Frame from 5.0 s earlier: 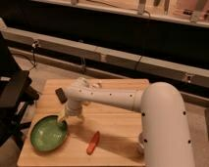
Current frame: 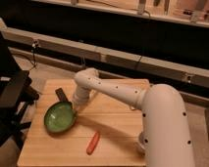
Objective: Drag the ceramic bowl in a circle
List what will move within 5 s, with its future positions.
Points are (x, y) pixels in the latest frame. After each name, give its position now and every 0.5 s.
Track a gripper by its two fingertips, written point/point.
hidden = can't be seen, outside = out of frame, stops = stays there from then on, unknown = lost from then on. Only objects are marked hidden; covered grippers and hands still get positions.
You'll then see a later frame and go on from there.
green ceramic bowl: (60, 117) (60, 116) (60, 116) (60, 115) (61, 114) (61, 113) (62, 116) (62, 119) (63, 122) (63, 125) (64, 128)
robot's right gripper: (78, 113)/(77, 113) (78, 113)/(77, 113) (78, 112)/(77, 112) (78, 111)/(77, 111) (79, 111)/(77, 111) (79, 110)/(77, 110) (71, 113)/(70, 114) (70, 121)/(69, 121) (75, 130)/(72, 130) (77, 124)/(76, 125) (82, 124)/(81, 124)

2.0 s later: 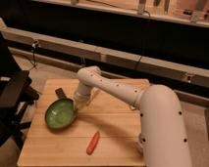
green ceramic bowl: (61, 114) (61, 113) (62, 116) (62, 119) (63, 122) (63, 125) (64, 128) (64, 126) (65, 124) (65, 122) (66, 120)
robot's right gripper: (79, 111)/(77, 111) (79, 110)/(77, 110) (71, 113)/(70, 114) (70, 121)/(69, 121) (75, 130)/(72, 130) (77, 124)/(76, 125) (82, 124)/(81, 124) (82, 121)/(81, 121) (82, 118)/(80, 119) (84, 115)/(83, 115) (84, 114)/(82, 114)

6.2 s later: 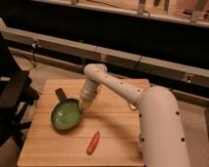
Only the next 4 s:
green ceramic bowl: (67, 114) (67, 114) (56, 118) (48, 125) (48, 131) (51, 129) (55, 126) (59, 122) (63, 120)
robot's right gripper: (85, 111)/(83, 111) (84, 110)/(83, 110) (71, 110)/(70, 111) (65, 116)/(64, 117) (67, 123)/(65, 123) (70, 118)/(69, 118) (74, 118)/(72, 118) (78, 117)/(76, 117) (81, 115)/(80, 115)

